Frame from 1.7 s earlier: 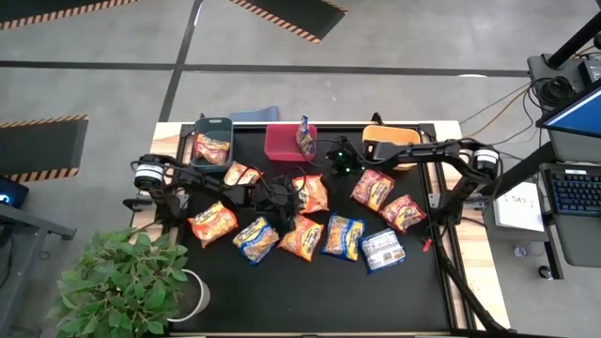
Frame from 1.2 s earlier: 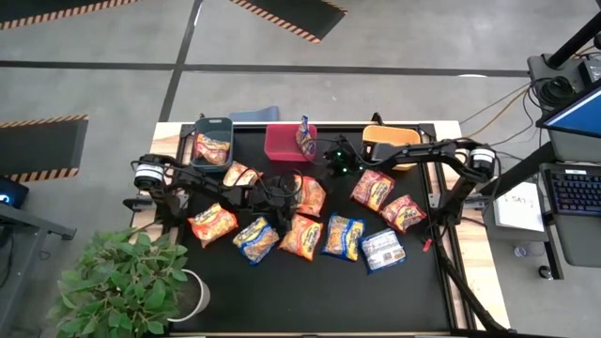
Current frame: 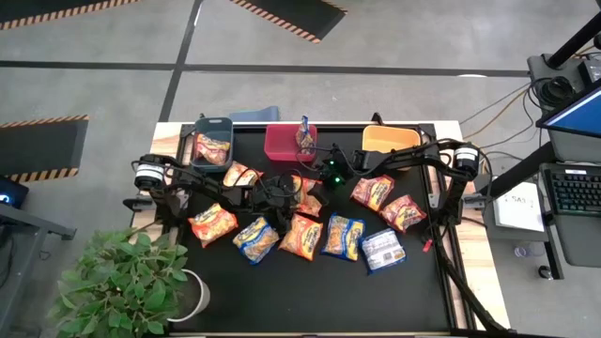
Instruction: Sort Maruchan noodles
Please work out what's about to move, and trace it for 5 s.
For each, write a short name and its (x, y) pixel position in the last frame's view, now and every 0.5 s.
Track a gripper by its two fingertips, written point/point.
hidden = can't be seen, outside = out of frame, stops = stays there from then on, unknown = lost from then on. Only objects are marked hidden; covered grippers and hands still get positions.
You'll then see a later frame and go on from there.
orange noodle packet: (307, 194) (332, 174) (358, 153) (383, 132) (390, 138) (394, 142) (395, 143) (394, 146) stops
left gripper: (300, 204)/(300, 192) (296, 194)/(295, 183) (292, 184)/(290, 174) (287, 175)/(285, 165) stops
right gripper: (308, 193)/(305, 190) (331, 176)/(330, 172) (354, 159)/(355, 155) (377, 142)/(380, 138) (385, 144)/(387, 140) (390, 147)/(392, 143) (391, 150)/(394, 143) (385, 153)/(388, 141) (376, 166)/(374, 154) (368, 188)/(359, 179) (365, 199)/(354, 190)

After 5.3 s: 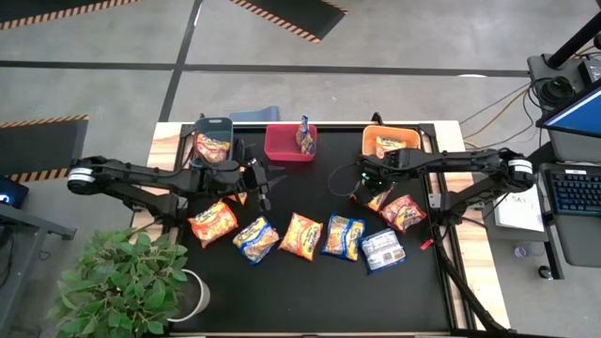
red noodle packet: (373, 189) (370, 191) (357, 188) (348, 186) (329, 188) stops
left gripper: (287, 176)/(285, 168) (287, 176)/(285, 168) (288, 176)/(286, 169) (293, 181)/(291, 173) (296, 186)/(294, 177) (302, 189)/(299, 181) (308, 191)/(305, 182) (314, 192)/(310, 181) (319, 192)/(316, 182) (320, 190)/(319, 186) (321, 189)/(320, 186)
right gripper: (367, 203)/(355, 192) (369, 204)/(360, 192) (357, 197)/(352, 191) (358, 192)/(355, 187) (342, 190)/(340, 185) (336, 190)/(335, 186) (335, 191)/(334, 186) (335, 191)/(334, 186) (335, 191)/(333, 185) (337, 191)/(335, 179) (344, 177)/(340, 166)

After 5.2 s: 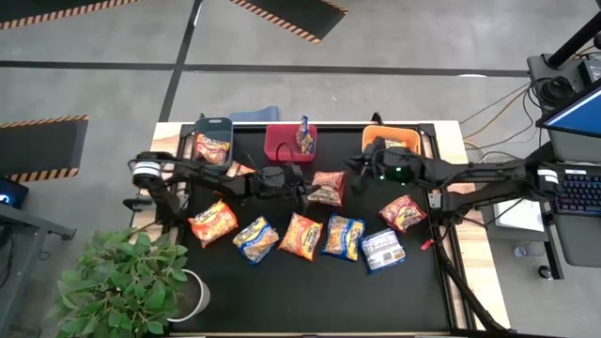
red noodle packet: (326, 188) (300, 155) (245, 123) (222, 121) (217, 126) (215, 131) hidden hidden hidden hidden (221, 139)
left gripper: (321, 189)/(320, 186) (298, 160)/(296, 156) (248, 132)/(244, 131) (225, 129)/(222, 128) (221, 131)/(217, 130) (219, 134)/(215, 133) (222, 136)/(218, 134) (225, 137)/(220, 135) (228, 138)/(220, 135) (231, 135)/(218, 131) (232, 132)/(218, 128)
right gripper: (347, 172)/(343, 161) (357, 157)/(353, 146) (358, 151)/(353, 141) (355, 150)/(350, 140) stops

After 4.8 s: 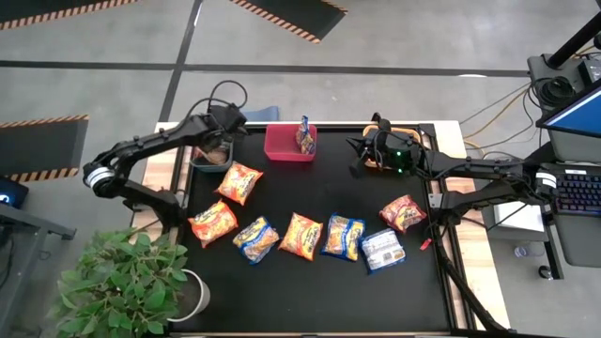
left gripper: (232, 132)/(218, 128) (233, 132)/(219, 128) (238, 134)/(224, 130) (246, 135)/(233, 132) (254, 137)/(242, 134) (269, 146)/(261, 140) (288, 159)/(286, 149) (292, 218)/(301, 208) (288, 241)/(300, 227) stops
right gripper: (350, 149)/(346, 139) (350, 149)/(346, 139) (350, 149)/(346, 138) (350, 148)/(346, 137) (350, 147)/(346, 137) (350, 146)/(346, 136) (350, 146)/(346, 136) (350, 146)/(346, 136) (345, 155)/(340, 147) (342, 172)/(336, 164) (340, 190)/(334, 183)

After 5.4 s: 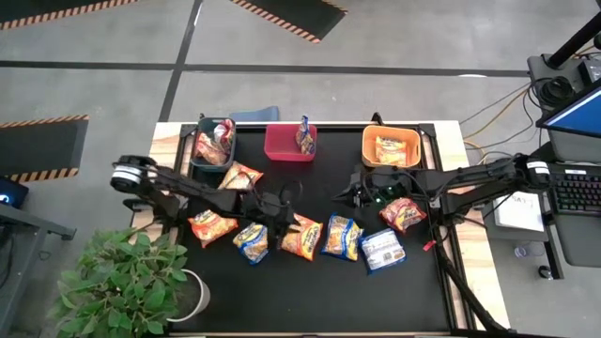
orange noodle packet: (301, 237) (301, 206) (299, 185) (298, 182) (297, 182) stops
left gripper: (289, 240)/(300, 225) (298, 209)/(299, 204) (292, 194)/(290, 191) (290, 190)/(288, 186) (289, 187)/(287, 183) (285, 184)/(283, 174) (287, 183)/(285, 174) (290, 181)/(287, 174) (289, 182)/(287, 174) (288, 182)/(287, 174) (282, 182)/(280, 174)
right gripper: (338, 205)/(332, 198) (338, 213)/(332, 204) (335, 209)/(328, 200) (324, 198)/(318, 189) (311, 186)/(305, 178) (312, 184)/(306, 176) (312, 184)/(306, 176) (311, 184)/(305, 177) (304, 183)/(300, 177) (298, 182)/(295, 178) (298, 182)/(295, 178)

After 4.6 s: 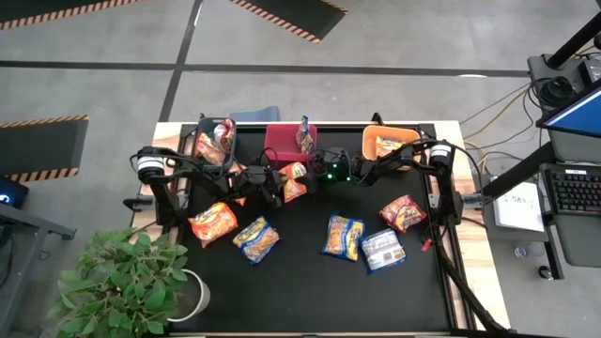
orange noodle packet: (293, 182) (293, 184) (320, 168) (343, 155) (355, 150) (367, 146) (376, 145) stops
right gripper: (297, 182)/(294, 178) (299, 182)/(296, 178) (327, 168)/(324, 164) (351, 156)/(349, 152) (360, 153)/(358, 149) (369, 149)/(367, 145) (376, 149)/(374, 144) (377, 150)/(375, 144) (375, 150)/(373, 140) (371, 153)/(369, 142) (374, 146)/(373, 136)

